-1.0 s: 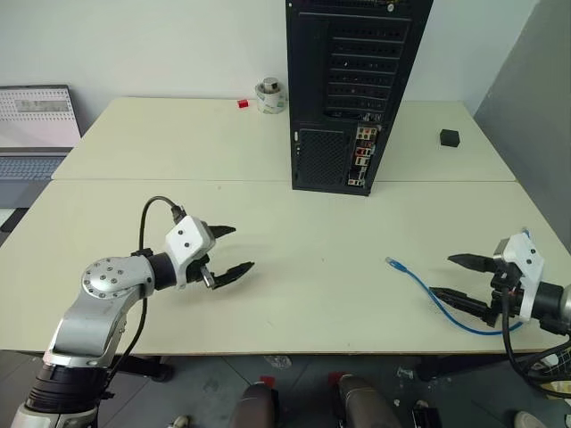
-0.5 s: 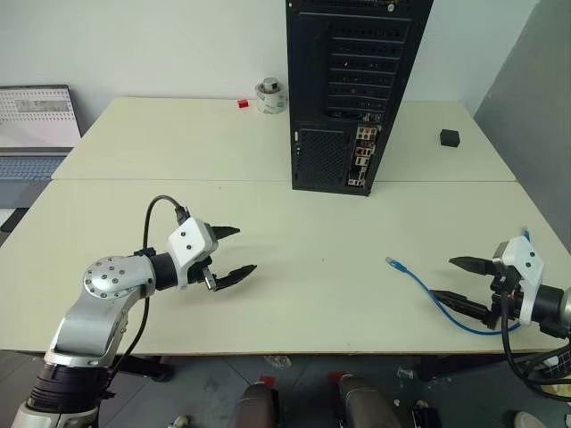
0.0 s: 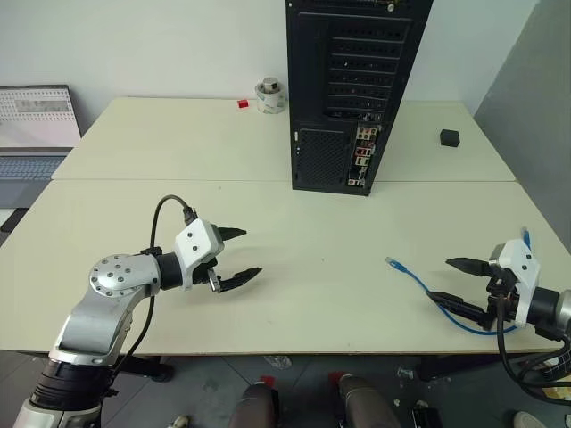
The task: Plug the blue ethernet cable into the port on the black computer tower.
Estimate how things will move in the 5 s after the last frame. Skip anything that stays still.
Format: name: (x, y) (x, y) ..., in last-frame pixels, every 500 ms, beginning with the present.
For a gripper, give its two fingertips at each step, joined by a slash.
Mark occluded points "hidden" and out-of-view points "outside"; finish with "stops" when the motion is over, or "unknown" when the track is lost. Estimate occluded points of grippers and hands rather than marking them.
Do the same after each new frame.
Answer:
blue ethernet cable: (478, 296) (478, 296) (478, 296) (476, 287) (434, 279) (425, 278) (419, 278) (421, 281) (410, 277) stops
left gripper: (247, 232)/(262, 268) (276, 239)/(285, 281) (285, 245)/(290, 289) (294, 247)/(298, 290) (313, 242)/(314, 283) (321, 252)/(319, 278) (320, 263)/(320, 272) (321, 266)/(319, 275) (314, 251)/(307, 262) (314, 245)/(306, 258) (313, 243)/(305, 255)
right gripper: (445, 261)/(426, 292) (411, 257)/(390, 283) (415, 263)/(401, 278) (402, 262)/(400, 267) (353, 263)/(352, 268) (343, 264)/(341, 270) (339, 263)/(337, 273) (351, 256)/(348, 280) (335, 251)/(327, 275) (318, 250)/(309, 269) (315, 248)/(308, 260)

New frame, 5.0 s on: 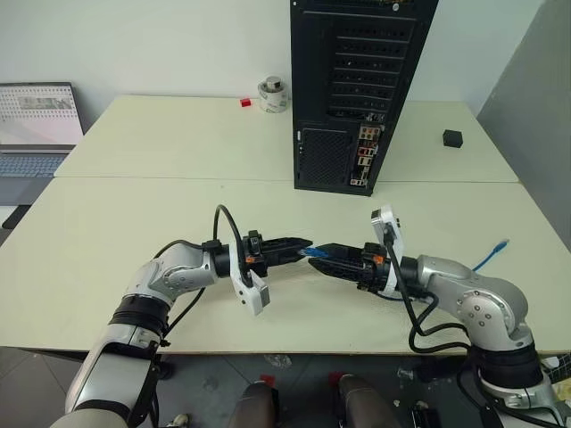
blue ethernet cable: (406, 276) (405, 276) (403, 277) (418, 254) (428, 235) (426, 235) (423, 233) (422, 233) (420, 231) (413, 229) (413, 228)
left gripper: (313, 243)/(305, 255) (314, 241)/(308, 255) (314, 238)/(311, 256) (307, 185)/(313, 208) (299, 143)/(313, 169) (299, 155)/(313, 177) (297, 156)/(311, 178) (295, 157)/(310, 179) (296, 155)/(310, 179) (297, 149)/(311, 176) (296, 149)/(311, 176)
right gripper: (315, 248)/(308, 260) (314, 248)/(311, 256) (315, 248)/(313, 253) (341, 201)/(339, 206) (364, 163)/(361, 167) (358, 159)/(355, 162) (358, 156)/(356, 160) (359, 153)/(356, 157) (358, 151)/(355, 155) (353, 148)/(350, 152) (353, 146)/(351, 152)

